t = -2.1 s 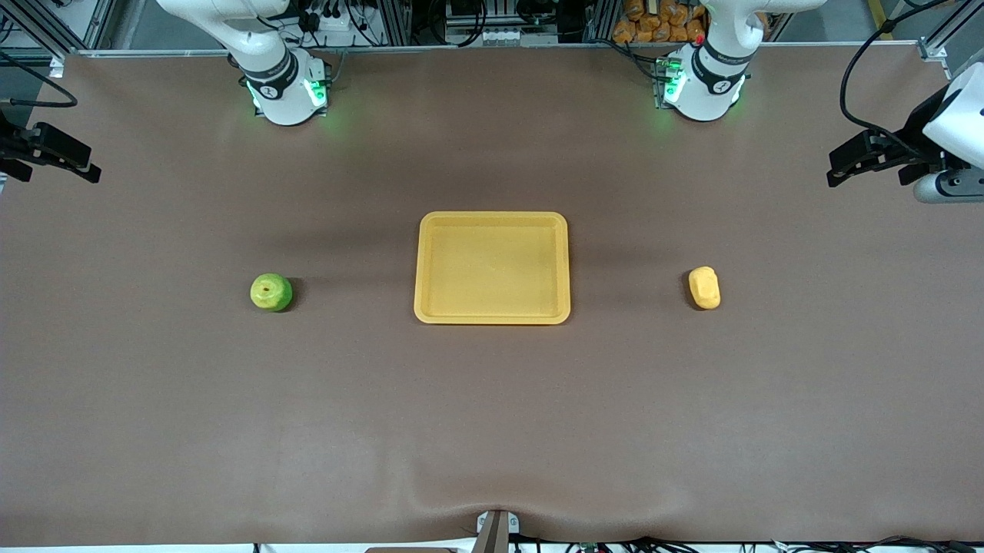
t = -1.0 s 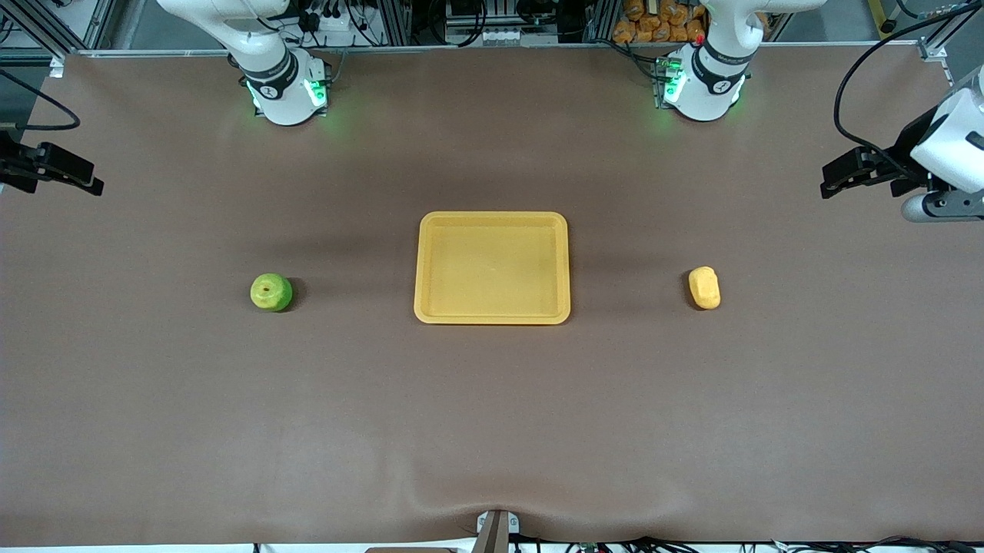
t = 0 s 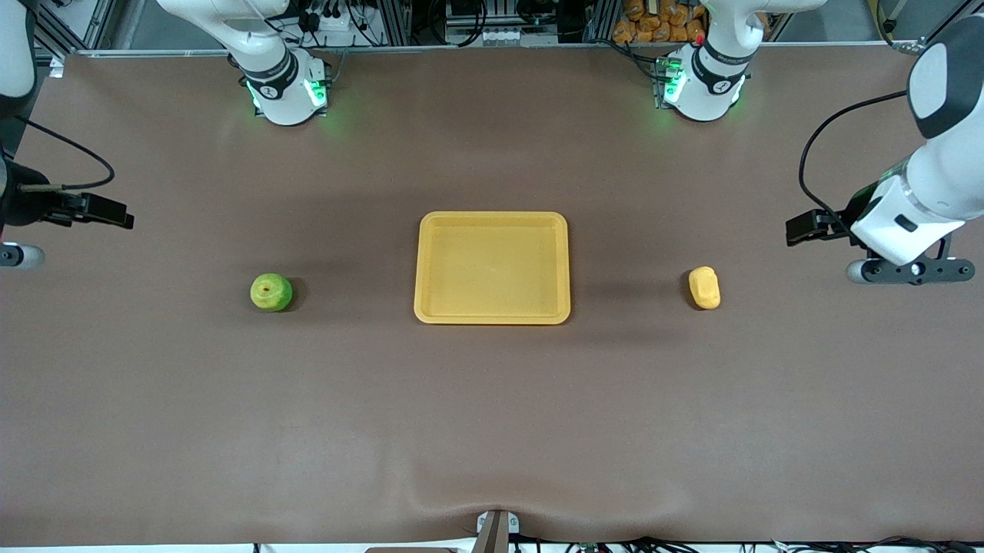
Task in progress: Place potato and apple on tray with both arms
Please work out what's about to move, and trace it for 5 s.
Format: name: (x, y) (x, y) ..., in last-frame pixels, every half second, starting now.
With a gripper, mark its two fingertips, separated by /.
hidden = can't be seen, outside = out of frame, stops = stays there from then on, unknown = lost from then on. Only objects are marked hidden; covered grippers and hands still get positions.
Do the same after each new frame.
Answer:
yellow potato: (704, 287) (704, 287) (704, 287) (704, 287) (704, 287) (704, 287) (705, 287) (707, 287) (699, 288) (684, 293) (659, 288)
robot's left gripper: (795, 246)/(855, 244) (767, 271)/(822, 270) (743, 297)/(792, 297) (728, 302)/(774, 302) (714, 302)/(757, 303) (705, 299)/(745, 297) (701, 298)/(736, 296) (702, 297)/(728, 295) (692, 298)/(714, 298) (679, 301)/(702, 302) (652, 298)/(676, 299)
robot's right gripper: (74, 221)/(131, 223) (99, 247)/(152, 246) (116, 277)/(167, 276) (138, 284)/(183, 285) (167, 285)/(208, 290) (193, 285)/(232, 294) (217, 287)/(255, 297) (236, 287)/(273, 297) (245, 289)/(282, 298) (258, 289)/(293, 299) (262, 287)/(292, 296)

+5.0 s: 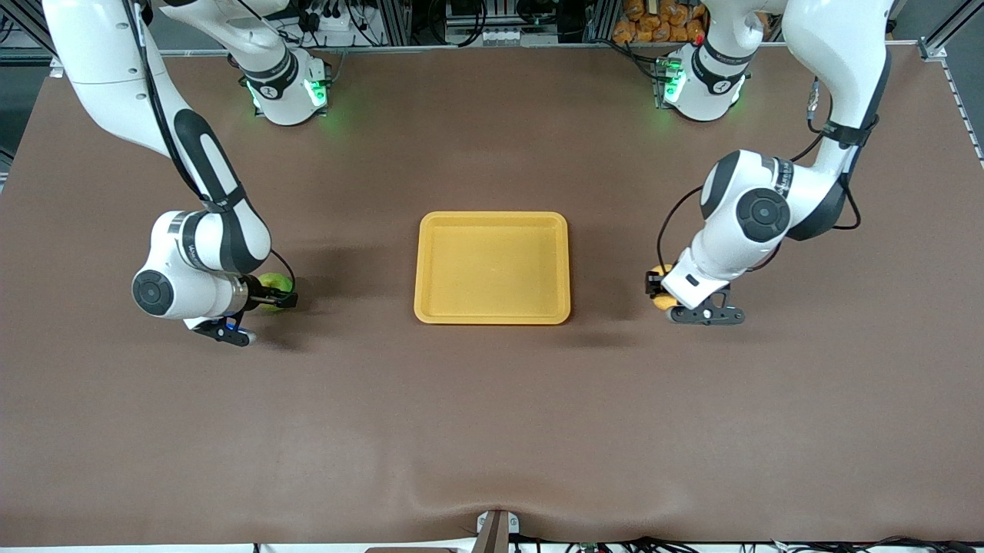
green apple: (272, 292) (262, 285) (239, 279) (227, 268) (225, 252) (257, 236) (313, 227) (350, 229) (376, 238) (401, 249) (426, 259)
yellow potato: (663, 289) (617, 283) (572, 281) hidden hidden hidden hidden (547, 281) stops
robot's left gripper: (655, 299)/(679, 299) (611, 293)/(635, 293) (565, 295)/(589, 295) (544, 289)/(567, 290) (537, 288)/(559, 288) (534, 286)/(557, 286) (538, 288)/(560, 288) (531, 289)/(570, 287) (561, 307)/(604, 301) (631, 320)/(680, 310) (688, 318)/(741, 310)
robot's right gripper: (262, 288)/(292, 297) (253, 280)/(284, 289) (234, 274)/(268, 281) (206, 269)/(241, 277) (209, 249)/(247, 254) (253, 234)/(291, 238) (303, 224)/(342, 229) (339, 228)/(377, 234) (371, 231)/(407, 238) (400, 243)/(434, 251) (412, 256)/(445, 265)

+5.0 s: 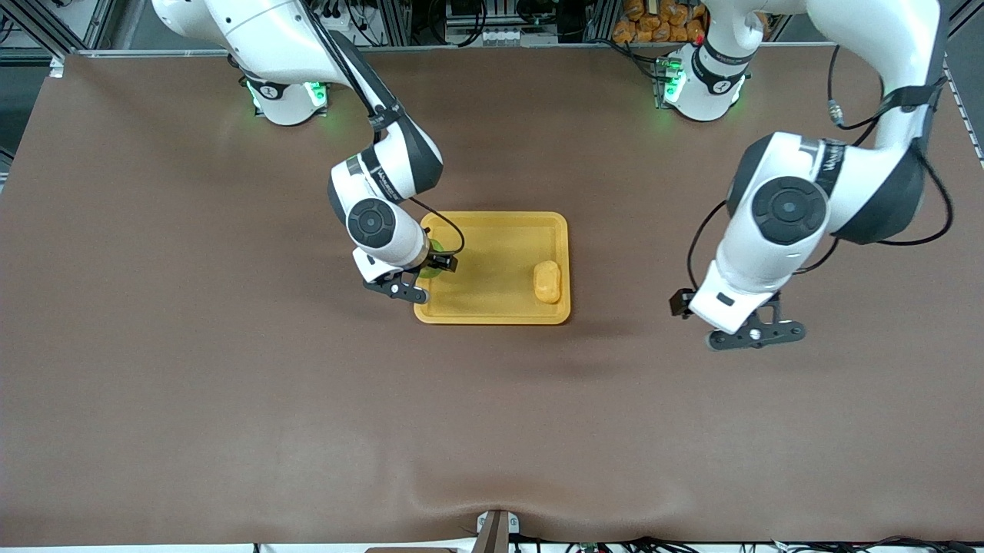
green apple: (427, 260) (439, 264) stops
robot's left gripper: (691, 317)/(745, 309) (741, 302)/(799, 299) (772, 279)/(833, 275) (798, 250)/(863, 245) (825, 230)/(891, 222) (830, 219)/(896, 214) (837, 195)/(904, 191) (832, 185)/(901, 184) (832, 181)/(901, 180) (829, 174)/(898, 174) (827, 174)/(896, 174)
robot's right gripper: (413, 256)/(445, 265) (428, 259)/(459, 269) (430, 258)/(462, 268) (429, 259)/(466, 270) (423, 255)/(461, 267) (398, 253)/(437, 267) (331, 249)/(372, 269) (307, 246)/(352, 266) (271, 253)/(316, 274) (215, 255)/(259, 279) (145, 260)/(195, 278)

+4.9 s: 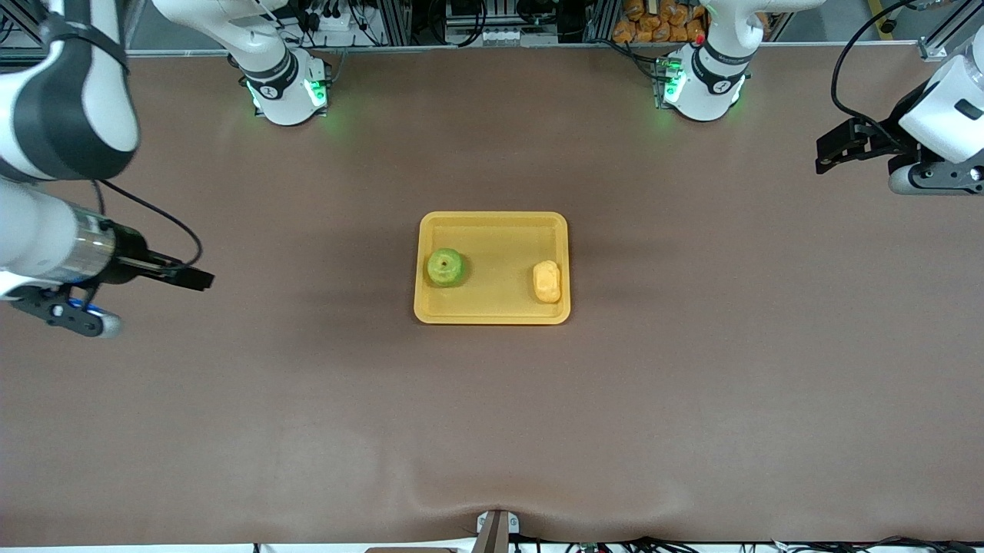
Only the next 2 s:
robot's left gripper: (825, 174)/(894, 174) (837, 175)/(906, 173) (844, 176)/(912, 173) stops
robot's right gripper: (159, 262)/(209, 280) (124, 247)/(175, 265) (96, 219)/(151, 236) (74, 207)/(133, 219) (26, 193)/(87, 197)

